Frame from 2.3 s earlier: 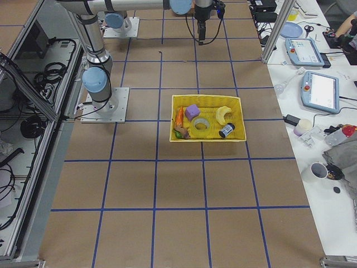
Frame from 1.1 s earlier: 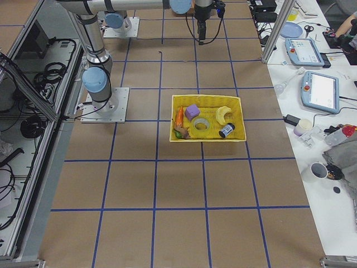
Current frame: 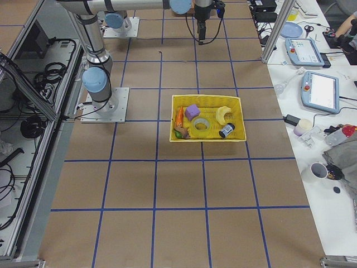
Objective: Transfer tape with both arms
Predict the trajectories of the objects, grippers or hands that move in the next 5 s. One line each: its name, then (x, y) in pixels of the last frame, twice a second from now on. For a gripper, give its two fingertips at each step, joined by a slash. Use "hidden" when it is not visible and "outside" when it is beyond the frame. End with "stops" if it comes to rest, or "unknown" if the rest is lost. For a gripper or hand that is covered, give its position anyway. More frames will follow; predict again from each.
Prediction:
yellow tape roll: (200, 127) (200, 127) (200, 127) (200, 127) (200, 127) (200, 127) (200, 127) (206, 122) (212, 118) (219, 105) (224, 83)
robot's right gripper: (200, 34)/(201, 45) (199, 34)/(200, 45) (201, 34)/(202, 45) (205, 43)/(207, 54) (207, 66)/(212, 79) (207, 99)/(216, 112) (202, 121)/(213, 132) (202, 127)/(208, 134) (209, 128)/(212, 131) (226, 110)/(229, 113) (232, 83)/(234, 85)

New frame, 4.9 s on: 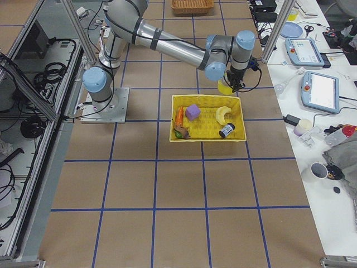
yellow tape roll: (225, 87) (222, 75) (219, 63) (217, 59) stops
robot's left gripper: outside outside outside outside outside outside (211, 6)/(213, 11) (219, 25)/(221, 29) (219, 41)/(220, 46) (216, 48)/(216, 53) (216, 52)/(216, 54)
robot's right gripper: (232, 89)/(234, 92) (228, 70)/(229, 73) (222, 63)/(223, 65) (218, 61)/(219, 64) (219, 55)/(222, 62) (221, 41)/(225, 50) (207, 40)/(209, 50) (197, 41)/(198, 52) stops

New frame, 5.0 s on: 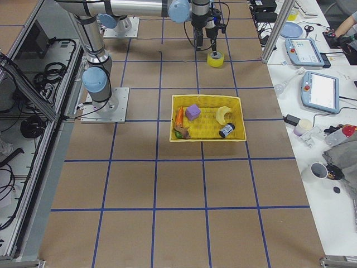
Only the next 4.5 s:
yellow tape roll: (215, 59) (217, 38) (218, 17) hidden hidden hidden hidden hidden hidden hidden
robot's left gripper: (216, 52)/(216, 54) (221, 42)/(221, 43) (219, 13)/(220, 14) outside outside outside outside outside outside outside

